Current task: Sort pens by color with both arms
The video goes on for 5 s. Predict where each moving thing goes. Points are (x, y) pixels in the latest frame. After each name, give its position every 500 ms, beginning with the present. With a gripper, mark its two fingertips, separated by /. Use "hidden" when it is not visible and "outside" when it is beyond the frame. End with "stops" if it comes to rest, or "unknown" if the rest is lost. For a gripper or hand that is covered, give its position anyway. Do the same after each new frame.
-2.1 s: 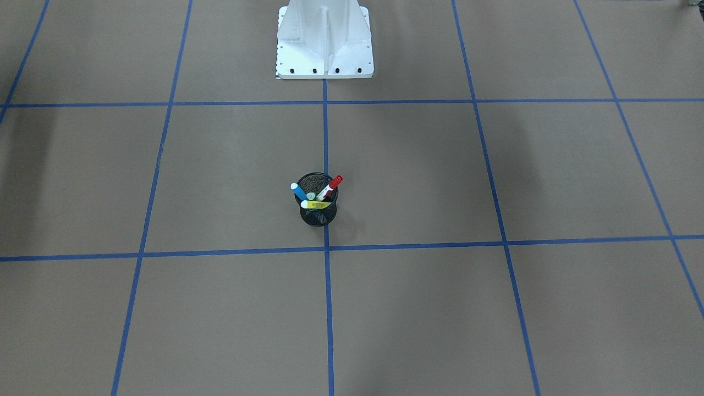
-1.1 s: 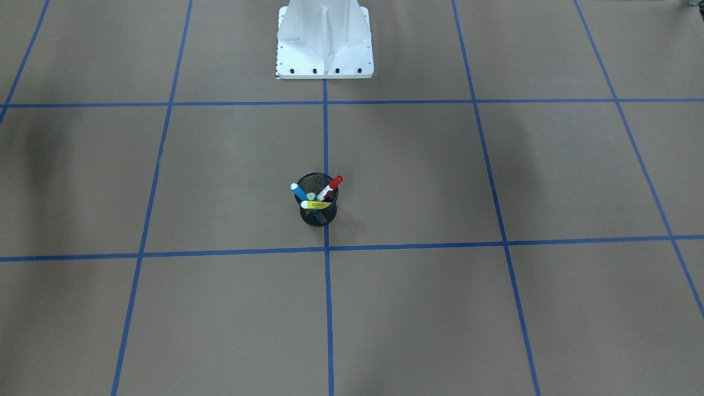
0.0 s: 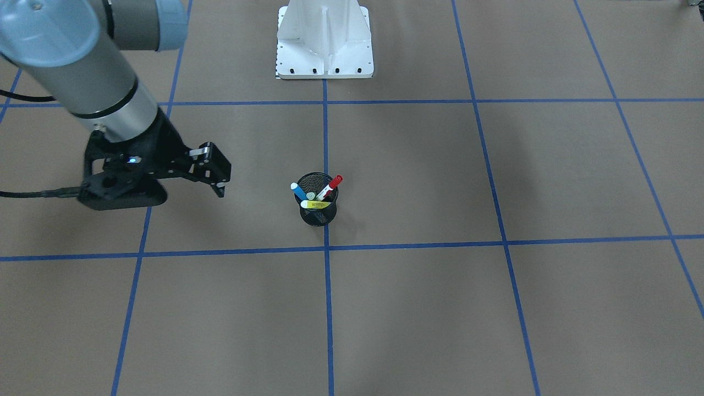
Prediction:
robot's left gripper: outside outside outside outside outside outside outside outside outside outside (693, 190)/(649, 194)
robot's right gripper: (218, 195)/(163, 199) (274, 184)/(226, 201) (301, 171)/(262, 190) (303, 174)/(268, 185) (300, 185)/(271, 189) (304, 186)/(279, 189) (303, 188)/(283, 190) (303, 187)/(285, 189) (304, 188)/(288, 189) stops

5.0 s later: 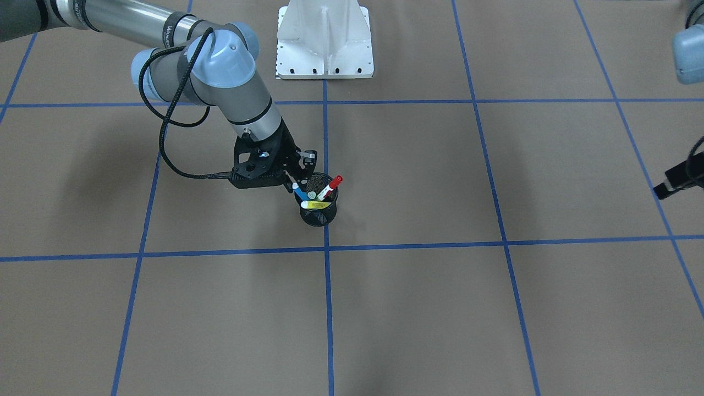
blue pen: (308, 201) (309, 200) (311, 199) (279, 208) (238, 220) (200, 286) (194, 336) (221, 322) (249, 307) (266, 299) (272, 299)
robot's left gripper: (698, 191)/(655, 194) (592, 180)/(552, 184) (514, 170)/(477, 172) (461, 157)/(426, 159) (414, 151)/(378, 153) (378, 165)/(343, 168) (362, 170)/(327, 172) (349, 176)/(320, 179) (341, 179)/(325, 180) stops
robot's right gripper: (304, 189)/(293, 190) (305, 189)/(294, 190) (307, 188)/(298, 189) (306, 180)/(298, 181) (247, 176)/(238, 177) (176, 271)/(166, 271) (198, 320)/(189, 320) (229, 301)/(221, 301) (242, 287)/(231, 287) (229, 290)/(197, 290) (154, 291)/(115, 287)

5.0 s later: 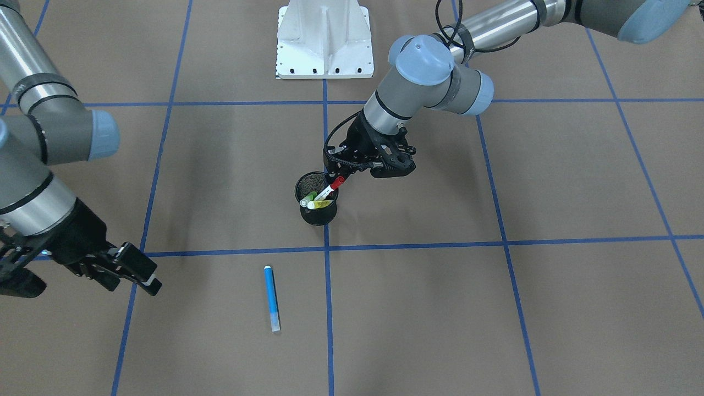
white marker with red cap: (323, 195) (325, 194) (326, 193) (329, 189) (333, 185) (326, 223) (318, 268) (317, 275) (318, 278) (316, 282) (313, 286)
robot's left gripper: (337, 181)/(328, 181) (340, 184)/(328, 185) (338, 185)/(332, 186) (338, 181)/(331, 181) (350, 167)/(342, 167) (343, 198)/(333, 198) (330, 241)/(320, 241) (322, 245)/(313, 246) (322, 251)/(313, 253) (321, 260)/(312, 262) (317, 260)/(307, 262)
robot's right gripper: (158, 291)/(119, 288) (91, 274)/(44, 264) (73, 236)/(19, 221) (69, 223)/(13, 208) (77, 214)/(20, 201) (87, 210)/(28, 200) (110, 209)/(49, 210) (113, 209)/(52, 211) (118, 208)/(57, 210) (123, 207)/(62, 210) (125, 207)/(65, 210)

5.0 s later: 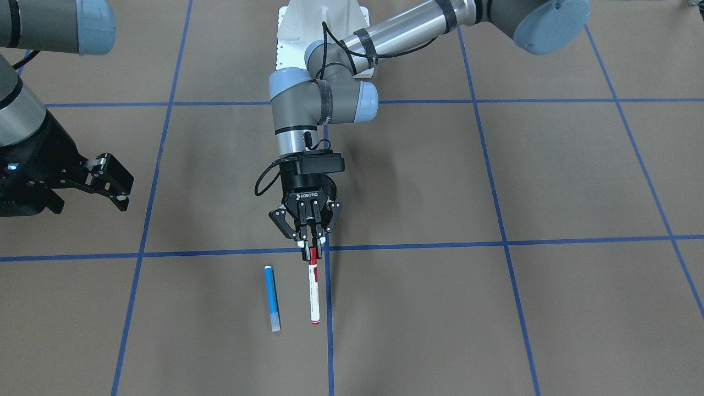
robot's left gripper: (316, 260)/(307, 262) (329, 249)/(286, 256) (336, 247)/(284, 249) (429, 242)/(379, 242) (551, 214)/(501, 217) (652, 183)/(598, 181) outside/(650, 171) outside/(678, 168) outside/(685, 168) stops
robot's right gripper: (125, 207)/(65, 210) (125, 207)/(65, 210) (142, 206)/(86, 203) (192, 208)/(136, 204) (259, 196)/(211, 189) (296, 177)/(266, 172) (311, 170)/(285, 168) (323, 182)/(298, 181) (319, 187)/(298, 187) (314, 192)/(296, 192) (320, 197)/(301, 197)

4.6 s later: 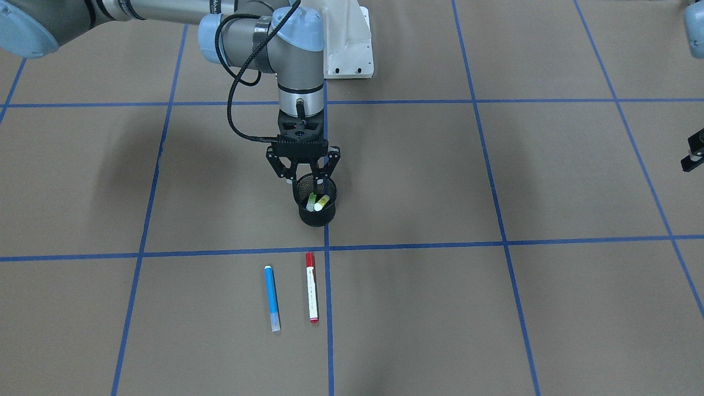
robot's right gripper: (314, 193)/(296, 193) (320, 198)/(302, 198) (319, 199)/(300, 199) (316, 201)/(301, 201) (315, 202)/(301, 202) (313, 203)/(299, 203) (312, 204)/(298, 203) (312, 204)/(301, 203) (313, 207)/(303, 206) (310, 211)/(300, 211) (307, 214)/(299, 213)

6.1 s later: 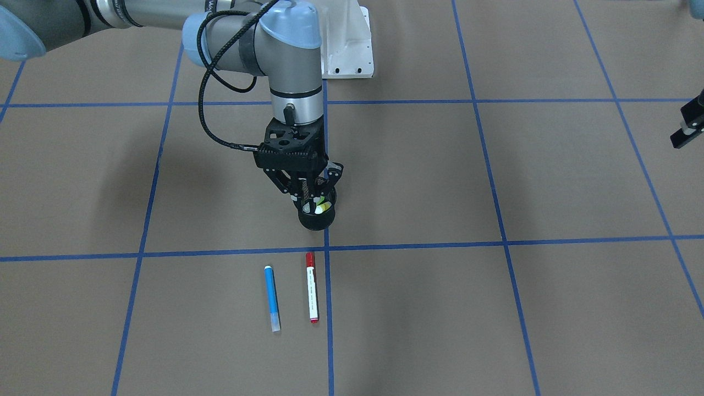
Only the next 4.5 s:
green highlighter: (318, 208) (303, 230) (286, 251) (247, 263) (212, 270) (201, 242) (194, 232) (192, 238) hidden hidden
robot's left gripper: outside/(676, 145) (660, 149)/(605, 139) (535, 152)/(488, 145) (451, 151)/(405, 141) (405, 153)/(361, 139) (373, 150)/(335, 145) (349, 138)/(322, 146) (349, 129)/(325, 140) (361, 132)/(336, 141) (368, 132)/(344, 143)
robot's right gripper: (312, 212)/(303, 211) (289, 206)/(280, 206) (279, 258)/(267, 257) (271, 294)/(260, 294) (191, 292)/(179, 292) (179, 265)/(167, 264) (177, 272)/(165, 271) (190, 289)/(179, 289) (231, 289)/(221, 290) (286, 260)/(275, 261)

